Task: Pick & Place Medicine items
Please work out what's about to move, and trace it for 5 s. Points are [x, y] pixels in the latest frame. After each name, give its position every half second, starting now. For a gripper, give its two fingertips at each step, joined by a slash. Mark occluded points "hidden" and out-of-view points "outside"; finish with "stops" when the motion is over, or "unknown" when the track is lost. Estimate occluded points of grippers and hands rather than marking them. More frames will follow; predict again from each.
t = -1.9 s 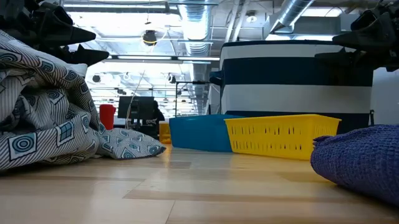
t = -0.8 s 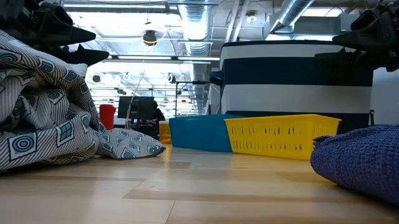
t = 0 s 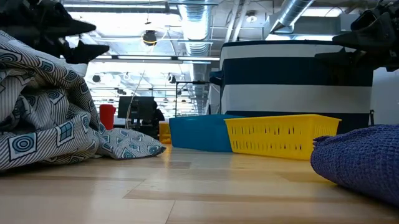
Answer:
grey patterned cloth: [53, 109] [53, 109] [53, 109] [53, 109] [53, 109] [53, 109] [53, 109] [53, 109] [53, 109] [55, 110] [65, 116]
robot's left gripper: [110, 50]/[98, 31] [112, 47]/[107, 21] [110, 28]/[103, 3] [116, 34]/[111, 11] [109, 3]/outside outside outside outside outside outside [1, 117]/[60, 107]
robot's right gripper: [327, 50]/[313, 65] [327, 50]/[313, 65] [325, 54]/[311, 64] [321, 12]/[311, 31] [324, 6]/[314, 28] outside/[321, 9] outside outside outside outside outside

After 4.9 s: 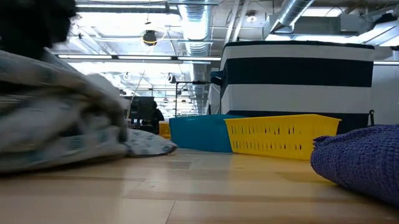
grey patterned cloth: [65, 116] [65, 118] [64, 119] [63, 105] [105, 81] [153, 34] [194, 18] [220, 13] [239, 16] [249, 23] [249, 30]
robot's left gripper: outside/[38, 96] outside/[61, 144] outside/[0, 157] outside outside outside outside outside outside outside outside

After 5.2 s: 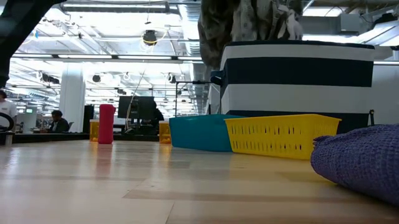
grey patterned cloth: [248, 32] [247, 36] [249, 39] [247, 46] [215, 64] stops
robot's left gripper: outside [258, 6]/[261, 5] [257, 17]/[263, 13] [250, 37]/[260, 31] [243, 15]/[255, 7] [210, 34]/[221, 27] [214, 63]/[225, 49] [221, 65]/[231, 53] [236, 47]/[236, 47] [218, 52]/[227, 45] [215, 68]/[224, 62]

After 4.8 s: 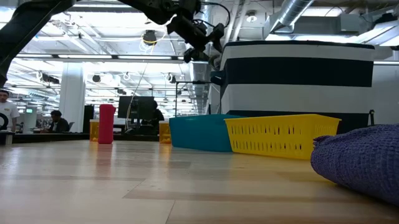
grey patterned cloth: [215, 62] [217, 60] [236, 41] [260, 32] [268, 36] [274, 39] hidden hidden hidden hidden hidden
robot's left gripper: [213, 61]/[224, 54] [223, 60]/[224, 60] [239, 40]/[239, 40] [262, 22]/[262, 22] [273, 34]/[273, 34] [270, 19]/[277, 2] outside outside outside [143, 25]/[158, 7] [151, 53]/[166, 43]

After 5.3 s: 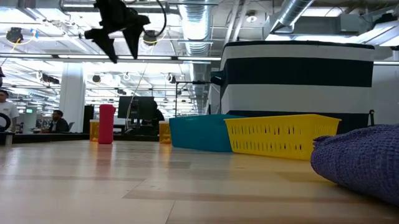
red plastic bottle: [107, 124] [107, 124] [107, 124] [107, 124] [107, 124] [107, 124] [108, 122] [118, 113] [160, 70] [188, 65] [190, 85]
robot's left gripper: [115, 64]/[134, 60] [101, 81]/[127, 86] [95, 97]/[121, 100] [97, 106]/[120, 108] [100, 111]/[120, 113] [100, 111]/[115, 113] [101, 111]/[111, 113] [109, 105]/[116, 105] [153, 63]/[157, 59] [188, 54]/[191, 51] [186, 78]/[190, 77]

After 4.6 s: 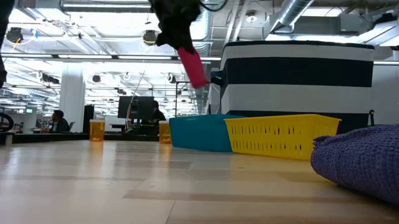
red plastic bottle: [193, 66] [189, 89] [186, 109] [184, 114] [184, 114] [185, 114] [185, 114] hidden hidden hidden hidden
robot's left gripper: [188, 58]/[190, 55] [186, 83]/[190, 82] [183, 97]/[187, 97] [181, 102]/[184, 102] [184, 101]/[187, 101] [184, 101]/[188, 101] [182, 102]/[188, 101] [183, 101]/[191, 100] [184, 75]/[194, 72] [142, 66]/[151, 61] outside

